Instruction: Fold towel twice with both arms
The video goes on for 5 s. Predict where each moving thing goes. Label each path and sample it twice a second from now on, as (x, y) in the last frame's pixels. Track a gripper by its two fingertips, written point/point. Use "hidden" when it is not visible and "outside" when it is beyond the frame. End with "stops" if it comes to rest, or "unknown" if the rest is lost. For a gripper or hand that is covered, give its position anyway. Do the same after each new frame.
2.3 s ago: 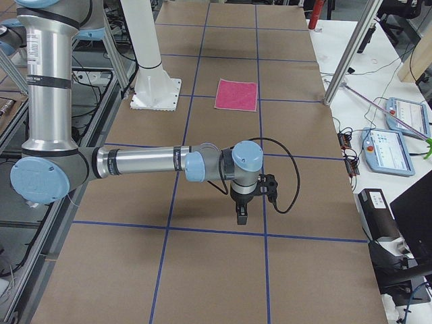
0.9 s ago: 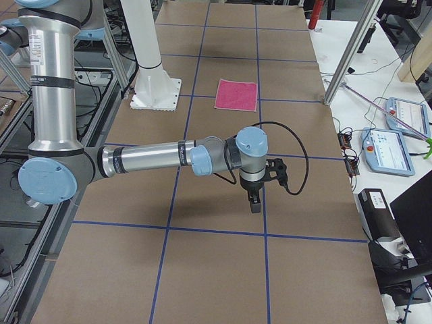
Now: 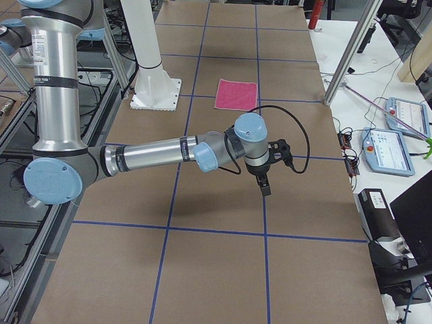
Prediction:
robot's left gripper: outside (258, 6)/(254, 11) (247, 25)/(247, 29) (233, 48)/(235, 51) (223, 62)/(227, 66) (222, 74)/(225, 78) (222, 77)/(224, 80) stops
robot's right gripper: (259, 172)/(265, 192) (256, 144)/(258, 163) (251, 126)/(250, 144) (242, 113)/(236, 129) (233, 106)/(227, 122) (231, 104)/(224, 119) (231, 103)/(223, 119) (231, 103)/(223, 119) (231, 103)/(223, 119) (230, 103)/(222, 118) (226, 102)/(219, 117)

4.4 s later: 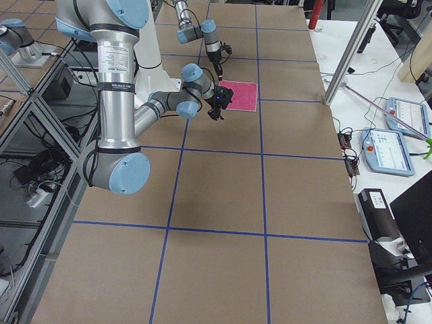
robot's right gripper: (231, 103)/(223, 119) (227, 103)/(220, 118) (225, 96)/(217, 110) (223, 92)/(215, 104) (224, 95)/(216, 105) (223, 100)/(216, 109) (223, 101)/(217, 109) (221, 101)/(215, 109) (220, 103)/(217, 107) (220, 102)/(217, 107) (221, 102)/(215, 110)

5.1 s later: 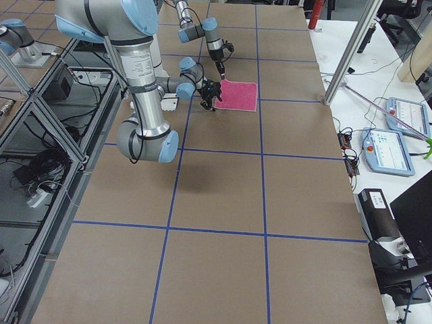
robot's left gripper: (223, 79)/(223, 79) (223, 79)/(223, 79) (224, 78)/(224, 78) (224, 78)/(224, 78) (224, 78)/(224, 78) (224, 78)/(224, 78) (224, 78)/(224, 78) (224, 78)/(224, 78) (224, 78)/(224, 78) (223, 76)/(223, 76) (220, 70)/(220, 70)
robot's right gripper: (221, 102)/(215, 111) (220, 103)/(215, 110) (220, 103)/(216, 109) (220, 104)/(217, 108) (220, 103)/(217, 108) (220, 104)/(217, 107) (219, 104)/(217, 107) (218, 104)/(216, 107) (217, 105)/(217, 105) (217, 98)/(217, 98) (216, 94)/(216, 94)

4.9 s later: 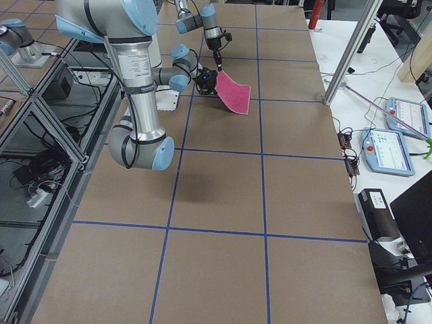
robot's left gripper: (220, 71)/(220, 71) (220, 71)/(220, 71) (224, 73)/(224, 73) (230, 76)/(230, 76) (235, 76)/(235, 76) (236, 77)/(236, 77) (239, 78)/(239, 78) (240, 79)/(240, 79) (241, 81)/(241, 81) stops
robot's right gripper: (216, 94)/(216, 94) (216, 95)/(216, 95) (222, 98)/(222, 98) (227, 100)/(227, 100) (230, 101)/(230, 102) (233, 101)/(233, 101) (237, 101)/(237, 101) (239, 104)/(239, 104) (239, 106)/(239, 106) (239, 107)/(239, 107) (243, 103)/(239, 109)

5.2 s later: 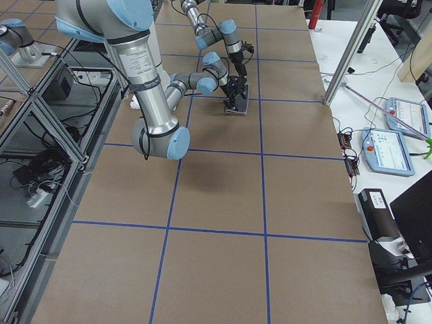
robot's left gripper: (242, 77)/(245, 81) (242, 73)/(245, 77) (243, 73)/(246, 76) (243, 73)/(245, 75) (240, 73)/(241, 77) (237, 76)/(238, 79) (233, 79)/(237, 81) (232, 80)/(237, 81) (231, 81)/(236, 83) stops
robot's right gripper: (245, 99)/(237, 110) (250, 94)/(244, 106) (254, 81)/(252, 96) (257, 81)/(258, 95) (263, 98)/(266, 112) (265, 111)/(271, 124) stops

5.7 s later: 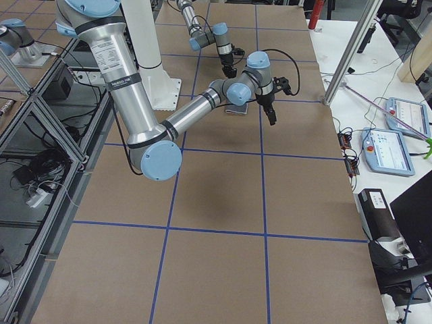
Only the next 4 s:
pink and gray towel: (237, 99) (237, 99) (237, 99) (237, 97) (235, 88) stops
robot's left gripper: (232, 83)/(233, 84) (232, 83)/(233, 84) (232, 84)/(232, 84) (234, 81)/(234, 81) (230, 71)/(230, 71) (230, 69)/(230, 69) (231, 72)/(232, 72) (231, 77)/(231, 77) (231, 83)/(231, 83)

